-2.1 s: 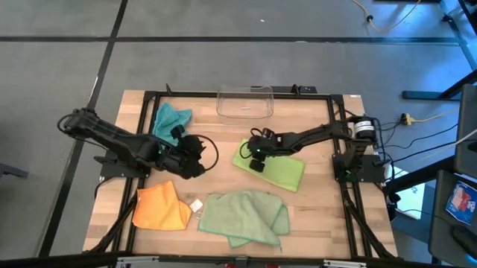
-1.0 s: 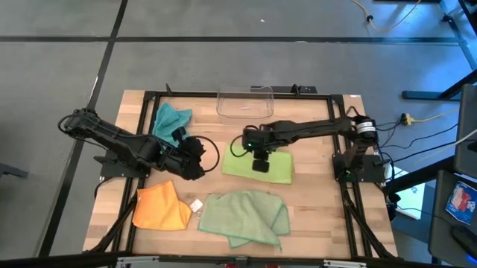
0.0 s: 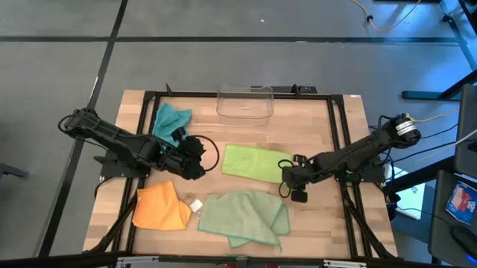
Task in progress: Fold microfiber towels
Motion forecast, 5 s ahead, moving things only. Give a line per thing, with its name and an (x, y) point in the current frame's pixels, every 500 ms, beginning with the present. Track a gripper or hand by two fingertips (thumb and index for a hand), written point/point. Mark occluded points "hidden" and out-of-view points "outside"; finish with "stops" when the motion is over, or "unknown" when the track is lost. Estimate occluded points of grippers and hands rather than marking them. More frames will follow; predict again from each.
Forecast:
lime green microfiber towel: (257, 164) (257, 164) (257, 164) (257, 163) (247, 159) (239, 154) stops
robot's left gripper: (204, 146)/(206, 150) (221, 157)/(222, 161) (254, 168)/(255, 172) (239, 166)/(239, 170) (221, 154)/(222, 158) (230, 151)/(232, 154) (251, 161)/(252, 166) (258, 159)/(261, 170) (274, 164)/(279, 176) (261, 171)/(264, 181) (260, 173)/(262, 184)
robot's right gripper: (290, 185)/(290, 180) (289, 186)/(288, 180) (302, 166)/(303, 160) (301, 165)/(302, 159) (294, 167)/(295, 161) (286, 165)/(286, 159) (285, 146)/(288, 136) (283, 155)/(287, 140) (289, 168)/(286, 153) (288, 167)/(284, 153) (282, 166)/(278, 153)

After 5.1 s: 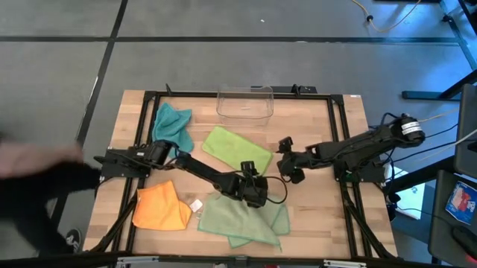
lime green microfiber towel: (238, 153) (238, 153) (238, 153) (238, 153) (238, 153) (239, 155) (242, 160) (244, 167) (242, 167) (239, 166) (235, 165)
passerby's hand: (81, 149)/(83, 158) (121, 68)/(121, 75) (155, 65)/(151, 72) (216, 50)/(210, 55) (265, 38)/(257, 42) outside outside outside outside outside outside
robot's left gripper: (260, 174)/(261, 184) (260, 174)/(262, 184) (260, 174)/(262, 184) (260, 174)/(262, 184) (260, 177)/(262, 183) (261, 177)/(261, 177) (269, 183)/(269, 183) (273, 186)/(273, 186) (260, 182)/(260, 182) (252, 179)/(252, 179) (241, 175)/(242, 175)
robot's right gripper: (280, 166)/(276, 153) (274, 163)/(269, 151) (271, 163)/(267, 152) (272, 161)/(269, 154) (271, 159)/(270, 155) (270, 158)/(269, 157) (272, 159)/(272, 159) (273, 165)/(273, 165) (268, 161)/(268, 161) (258, 159)/(258, 159) (251, 155)/(251, 155)

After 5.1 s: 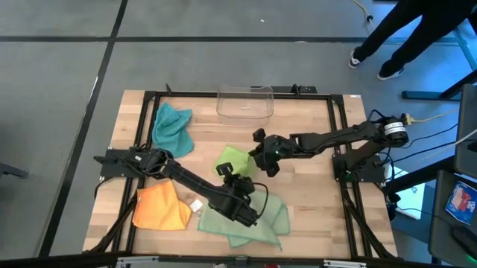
robot's left gripper: (238, 174)/(238, 174) (228, 172)/(228, 172) (219, 166)/(219, 166) (214, 162)/(215, 163) (213, 162)/(215, 165) (202, 178)/(206, 182) (180, 147)/(184, 149) stops
robot's right gripper: (248, 154)/(248, 154) (239, 151)/(239, 151) (235, 147)/(235, 147) (234, 146)/(233, 143) (241, 143)/(239, 136) (260, 157)/(256, 150) (245, 142)/(243, 135) (228, 142)/(230, 137) (222, 144)/(224, 139) stops

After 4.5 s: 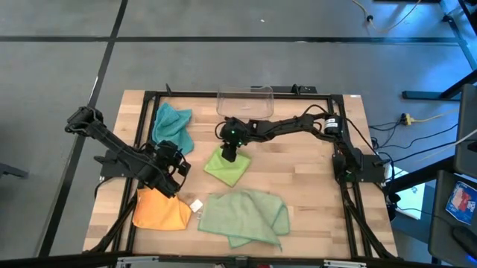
robot's right gripper: (221, 147)/(223, 142) (222, 146)/(224, 141) (222, 146)/(224, 142) (223, 142)/(223, 142) (226, 138)/(226, 138) (229, 134)/(229, 134) (230, 136)/(231, 133) (234, 137)/(238, 130) (233, 153)/(233, 152) (239, 155)/(239, 155) (245, 158)/(245, 158)

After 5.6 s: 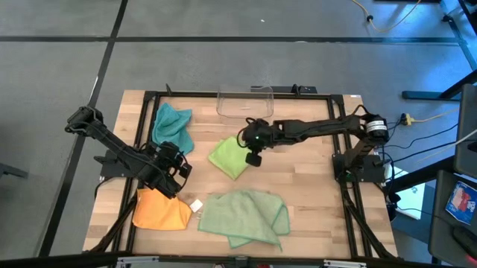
robot's left gripper: (180, 150)/(184, 152) (180, 150)/(184, 152) (200, 151)/(203, 154) (210, 140)/(211, 145) (215, 144)/(216, 147) (217, 145)/(219, 147) (218, 145)/(221, 148) (217, 143)/(220, 146) (217, 143)/(221, 148) (216, 144)/(221, 148) (222, 145)/(227, 149)
robot's right gripper: (245, 146)/(246, 145) (242, 147)/(242, 146) (246, 150)/(248, 142) (264, 157)/(265, 150) (258, 159)/(257, 151) (253, 164)/(251, 157) (252, 164)/(250, 157) (252, 164)/(249, 157) (251, 167)/(249, 160) (248, 167)/(246, 160) (247, 166)/(244, 160)

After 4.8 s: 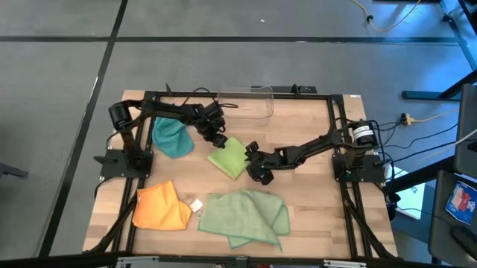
robot's left gripper: (220, 145)/(225, 149) (222, 146)/(227, 150) (222, 146)/(226, 150) (225, 148)/(225, 148) (229, 148)/(229, 148) (230, 138)/(230, 138) (225, 139)/(226, 139) (227, 135)/(229, 138) (223, 132)/(225, 135) (222, 134)/(227, 138) (225, 139)/(231, 144)
robot's right gripper: (248, 166)/(245, 160) (247, 170)/(243, 163) (243, 168)/(241, 163) (242, 166)/(242, 165) (241, 161)/(241, 160) (241, 153)/(241, 153) (242, 155)/(242, 154) (244, 156)/(243, 155) (248, 163)/(245, 154) stops

